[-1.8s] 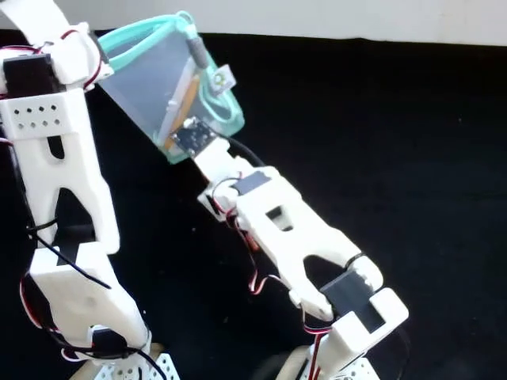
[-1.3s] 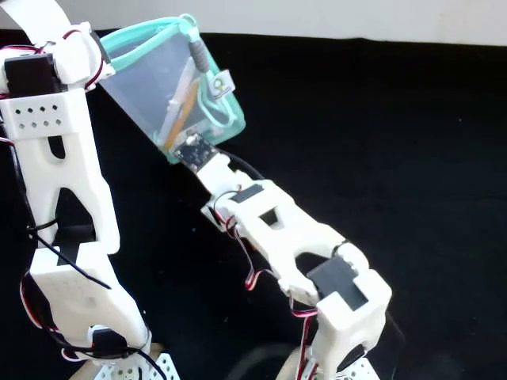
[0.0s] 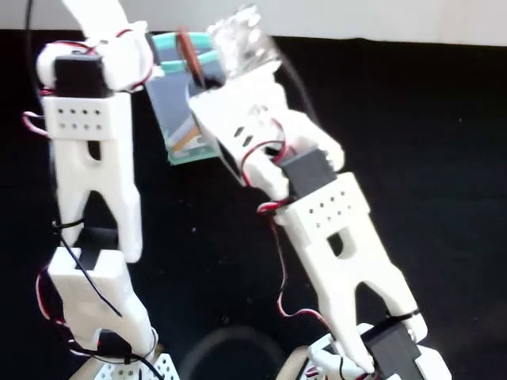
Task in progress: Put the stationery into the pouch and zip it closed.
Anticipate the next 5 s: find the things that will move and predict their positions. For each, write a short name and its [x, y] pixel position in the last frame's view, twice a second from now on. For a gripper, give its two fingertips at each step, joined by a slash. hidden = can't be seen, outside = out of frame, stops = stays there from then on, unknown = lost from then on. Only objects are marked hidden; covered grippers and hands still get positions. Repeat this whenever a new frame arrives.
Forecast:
clear pouch with mint trim: [204, 97] [206, 97] [206, 97] [203, 97] [199, 97] [201, 97] [201, 97] [210, 95] [231, 95] [251, 90] [237, 102]
red-capped pen: [200, 78] hidden hidden hidden [185, 46] [195, 88] [196, 87] [204, 87] [227, 94] [246, 93] [233, 117]
orange pen: [205, 123] [207, 124] [207, 124] [205, 123] [202, 123] [204, 122] [204, 122] [210, 122] [225, 124] [240, 121] [229, 134]
white pen: [202, 116] [203, 114] [203, 114] [201, 114] [199, 113] [203, 110] [203, 110] [208, 110] [226, 112] [247, 105] hidden
left gripper: [143, 66]/[139, 63] [151, 67]/[146, 64] [150, 67]/[145, 64] [144, 67]/[139, 64] [134, 66]/[130, 63] [140, 66]/[135, 63] [140, 66]/[135, 63] [152, 63]/[147, 60] [182, 58]/[177, 55] [196, 51]/[191, 48] [187, 59]/[182, 56]
right gripper: [198, 81]/[207, 77] [195, 0]/[206, 0] outside [179, 7]/[190, 6] [178, 37]/[192, 34] [196, 54]/[225, 47] [281, 64]/[309, 61] [321, 69]/[351, 69] [337, 73]/[367, 74] [342, 73]/[372, 74] [348, 76]/[378, 77]

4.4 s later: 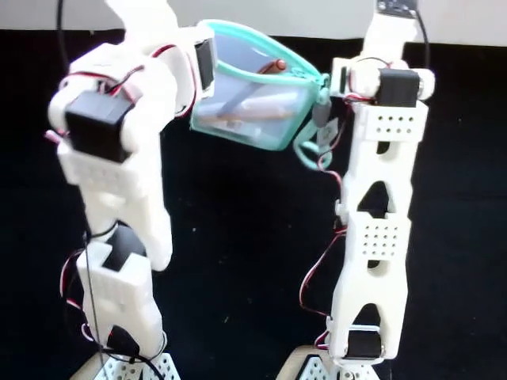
clear pouch with mint trim: [253, 87] [240, 100] [226, 112] [218, 112] stops
red-capped pen: [249, 89] [235, 112] [222, 136] [215, 138] stops
orange pen: [242, 118] [231, 131] [221, 145] [215, 143] stops
left gripper: [198, 49]/[193, 46] [189, 58]/[184, 54] [180, 66]/[175, 63] [166, 66]/[162, 63] [162, 66]/[157, 63] stops
right gripper: [341, 73]/[371, 74] [346, 75]/[376, 76] [352, 77]/[382, 79] [344, 71]/[372, 76] [311, 89]/[342, 87] [284, 162]/[312, 154] [278, 157]/[306, 149] [283, 144]/[310, 139] [270, 150]/[297, 144] [268, 140]/[295, 135] [279, 129]/[305, 124]

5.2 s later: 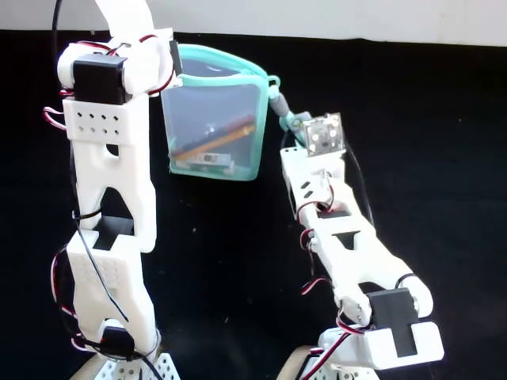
clear pouch with mint trim: [215, 112] [215, 112] [215, 112] [216, 112] [221, 113] [245, 120] [261, 129] [265, 130] [269, 131] stops
red-capped pen: [213, 137] [213, 137] [213, 137] [213, 137] [218, 137] [238, 141] [256, 154] [258, 155] stops
orange pen: [214, 143] [214, 143] [214, 143] [214, 143] [218, 144] [236, 150] [256, 162] [258, 163] stops
left gripper: [162, 66]/[157, 63] [162, 66]/[157, 63] [162, 66]/[157, 63] [162, 66]/[157, 63] [172, 68]/[167, 65] [209, 73]/[204, 70] [218, 71]/[208, 67] [229, 56]/[201, 48] [240, 41]/[195, 28] [267, 103]/[218, 92] [294, 139]/[246, 123]
right gripper: [286, 127]/[311, 121] [290, 110]/[308, 103] [299, 103]/[308, 89] [311, 93]/[322, 79] [333, 77]/[343, 73] [372, 37]/[382, 27] [391, 6]/[404, 0] [376, 3]/[389, 0] [360, 0]/[374, 0] stops

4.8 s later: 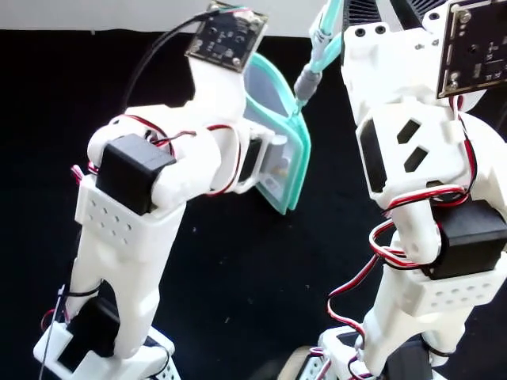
clear pouch with mint trim: [269, 131] [270, 131] [274, 131] [274, 132] [270, 132] [271, 131] [279, 122] [297, 135] [313, 156] [313, 170] [314, 179]
left gripper: [284, 142]/[238, 127] [311, 135]/[258, 117] [326, 138]/[272, 119] [299, 134]/[266, 122] [284, 138]/[262, 128] [337, 154]/[279, 131] [314, 134]/[263, 120] [282, 120]/[232, 110] [259, 119]/[207, 110] [255, 135]/[206, 123] [278, 176]/[233, 152]
right gripper: [360, 0]/[374, 0] [360, 0]/[374, 0] [361, 0]/[375, 0] [361, 0]/[374, 0] [361, 0]/[374, 0] [362, 0]/[375, 0] [374, 0]/[389, 0] [379, 0]/[395, 0] [378, 0]/[394, 0] [371, 0]/[387, 0] [368, 0]/[383, 0]

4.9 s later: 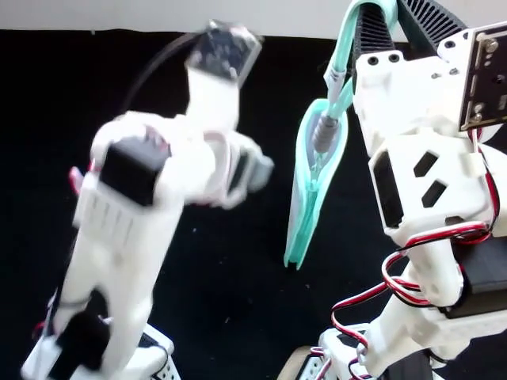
clear pouch with mint trim: [314, 179] [314, 179] [315, 179] [315, 179] [321, 177] [318, 173] [281, 162] [278, 161] [281, 152] [275, 150] [243, 139]
left gripper: [272, 165]/[226, 142] [309, 211]/[266, 181] [350, 209]/[301, 178] [339, 203]/[292, 172] [346, 197]/[299, 168] [299, 182]/[292, 177] [261, 176]/[254, 171] [254, 174]/[247, 169] [248, 167]/[241, 162] [244, 163]/[237, 158] [217, 151]/[210, 147]
right gripper: [368, 0]/[383, 0] [366, 0]/[382, 0] [362, 0]/[377, 0] [361, 0]/[376, 0] [360, 0]/[375, 0] [364, 0]/[379, 0] [416, 0]/[432, 0] outside outside outside [384, 87]/[411, 88]

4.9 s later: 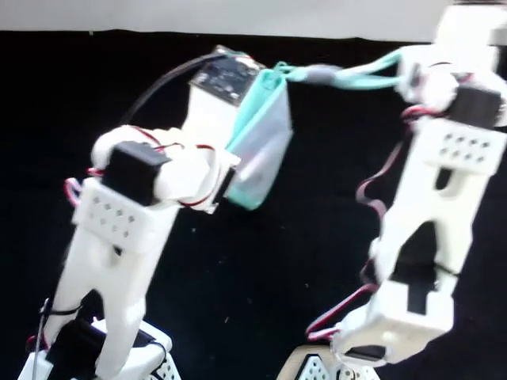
clear pouch with mint trim: [252, 142] [207, 124] [234, 142] [227, 171] [221, 176] stops
left gripper: [223, 157]/[216, 152] [191, 130]/[183, 127] [239, 165]/[227, 159] [264, 198]/[228, 180] [213, 159]/[192, 143] [130, 168]/[120, 162] [87, 202]/[81, 202] [99, 232]/[94, 232] [97, 238]/[92, 238] [95, 244]/[90, 244] [94, 247]/[89, 248]
right gripper: [410, 66]/[437, 71] [279, 171]/[307, 156] [285, 204]/[315, 192] [308, 206]/[338, 198] [313, 226]/[328, 220] [332, 230]/[346, 228] [351, 241]/[365, 242] [361, 258]/[371, 260] stops

